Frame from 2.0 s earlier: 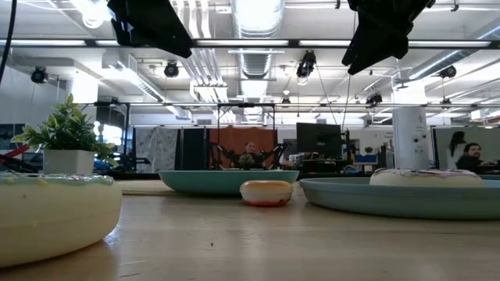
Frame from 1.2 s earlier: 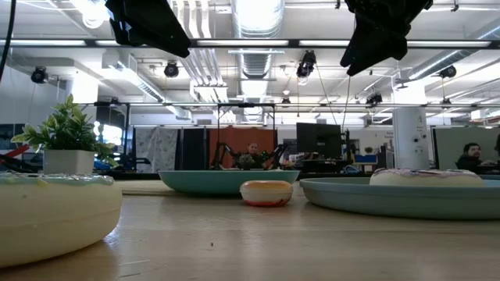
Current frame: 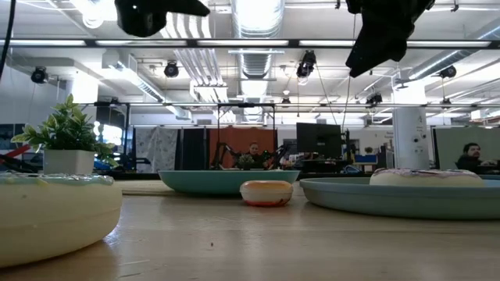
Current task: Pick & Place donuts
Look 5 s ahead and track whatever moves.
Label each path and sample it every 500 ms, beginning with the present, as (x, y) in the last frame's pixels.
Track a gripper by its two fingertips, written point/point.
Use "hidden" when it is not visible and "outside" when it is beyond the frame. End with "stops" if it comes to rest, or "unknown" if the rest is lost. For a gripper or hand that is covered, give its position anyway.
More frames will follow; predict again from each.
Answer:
small orange and red donut: (266, 193) (266, 193) (266, 193) (266, 193) (266, 193) (267, 194) hidden hidden hidden hidden (276, 2)
robot's left gripper: (208, 10)/outside (230, 83)/(229, 77) (275, 115)/(276, 113) (266, 164)/(265, 169) (268, 160)/(266, 169) (266, 191)/(263, 202) (265, 188)/(265, 189) (258, 28)/(258, 28) outside outside outside
robot's right gripper: (349, 68)/(351, 76) (374, 83)/(372, 88) (374, 83)/(372, 89) (375, 84)/(373, 89) (379, 92)/(377, 96) (379, 92)/(377, 96) (378, 92)/(376, 96) (348, 60)/(344, 68) outside outside outside/(289, 7)

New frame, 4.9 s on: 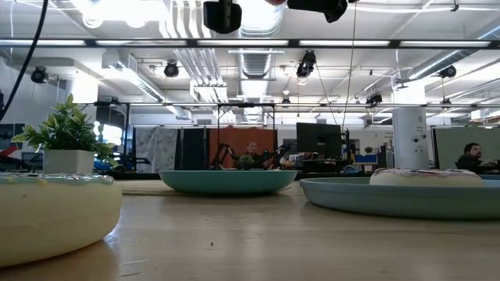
small orange and red donut: (275, 0) (279, 10) (283, 19) (273, 52) (249, 111) (234, 153) (231, 176) stops
robot's left gripper: outside outside (287, 1)/(287, 0) (257, 47)/(263, 32) (200, 19)/(206, 7) (156, 36)/(160, 26) (142, 46)/(145, 35) (143, 53)/(147, 44) (141, 69)/(145, 62) (123, 107)/(125, 104) (140, 117)/(147, 112)
robot's right gripper: outside/(289, 5) outside/(290, 9) (294, 9)/(292, 13) (285, 50)/(285, 50) (236, 122)/(236, 122) (230, 165)/(231, 165) (231, 155)/(242, 160) (256, 109)/(264, 113) (284, 102)/(291, 105) (296, 109)/(302, 111) (289, 100)/(297, 103)

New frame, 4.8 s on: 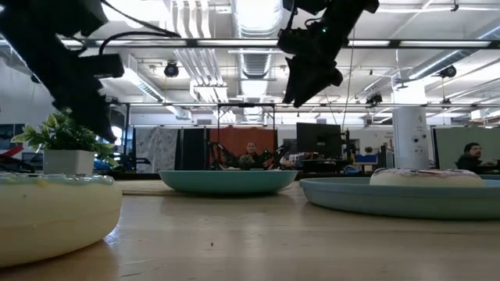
green frosted donut: (37, 219) (37, 219) (37, 219) (37, 219) (39, 220) (39, 212) (47, 189) (150, 175) (278, 165) (378, 161) (379, 165)
lilac donut with dark drizzle: (427, 183) (427, 183) (427, 183) (427, 183) (427, 183) (427, 183) (427, 183) (427, 183) (427, 183) (452, 184) (452, 184)
robot's left gripper: (113, 136)/(114, 137) (173, 61)/(180, 46) (148, 43)/(155, 16) (37, 128)/(21, 88) (30, 181)/(17, 156) (13, 266)/(4, 264) (46, 232)/(45, 232) (212, 102)/(212, 102) (315, 108)/(315, 108) (354, 150)/(355, 150) (353, 151)/(359, 150)
robot's right gripper: (287, 103)/(294, 106) (298, 102)/(305, 105) (322, 97)/(325, 99) (365, 92)/(367, 97) (376, 89)/(378, 93) (379, 95)/(381, 99) (375, 95)/(376, 97) (376, 83)/(377, 86) (400, 68)/(402, 73) (405, 68)/(406, 73) (414, 72)/(414, 77)

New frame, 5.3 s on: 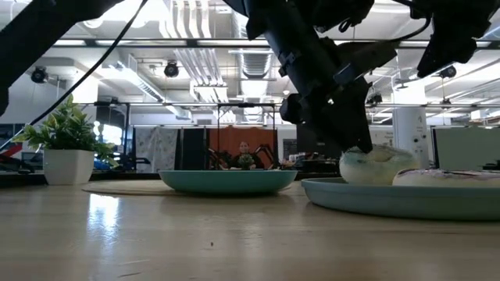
pink frosted donut: hidden hidden hidden hidden hidden hidden hidden hidden (357, 151) (358, 159) (360, 167)
robot's left gripper: (352, 152)/(361, 149) (336, 125)/(348, 121) (289, 64)/(297, 58) (216, 86)/(221, 84) (180, 76)/(186, 70) (177, 70)/(183, 63) (176, 71)/(181, 65) (166, 77)/(171, 72) (157, 80)/(161, 76) (154, 82)/(158, 78) (151, 85)/(154, 80)
robot's right gripper: (419, 72)/(419, 76) (454, 77)/(451, 82) outside outside outside outside (424, 117)/(424, 119) (371, 141)/(372, 142) (367, 165)/(368, 166) (362, 149)/(369, 155) (356, 127)/(365, 133)

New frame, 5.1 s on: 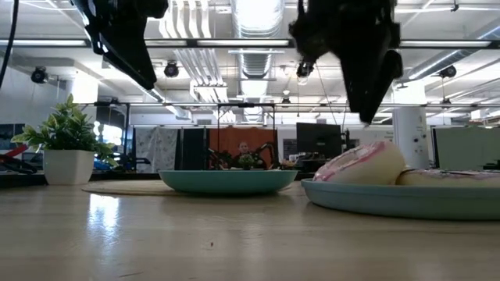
robot's left gripper: (151, 85)/(154, 81) (140, 70)/(136, 60) (164, 34)/(160, 14) (173, 30)/(168, 12) (128, 42)/(119, 24) (114, 45)/(104, 26) (111, 44)/(102, 23) (92, 38)/(82, 15) (110, 60)/(96, 51) (121, 69)/(110, 60) (121, 73)/(112, 63)
robot's right gripper: (359, 115)/(366, 122) (383, 34)/(384, 43) outside outside/(392, 15) (401, 36)/(395, 57) (403, 84)/(400, 100) (409, 113)/(406, 126) (410, 118)/(408, 131) stops

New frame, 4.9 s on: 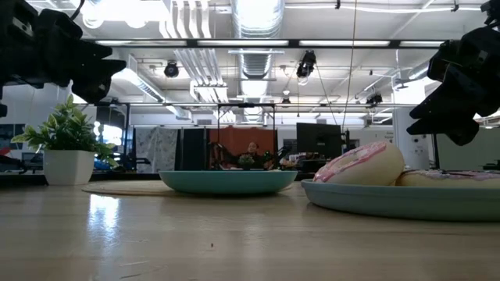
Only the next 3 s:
robot's right gripper: (410, 118)/(408, 131) (411, 118)/(408, 130) (397, 66)/(387, 75) (409, 69)/(394, 78) (410, 60)/(396, 69) stops

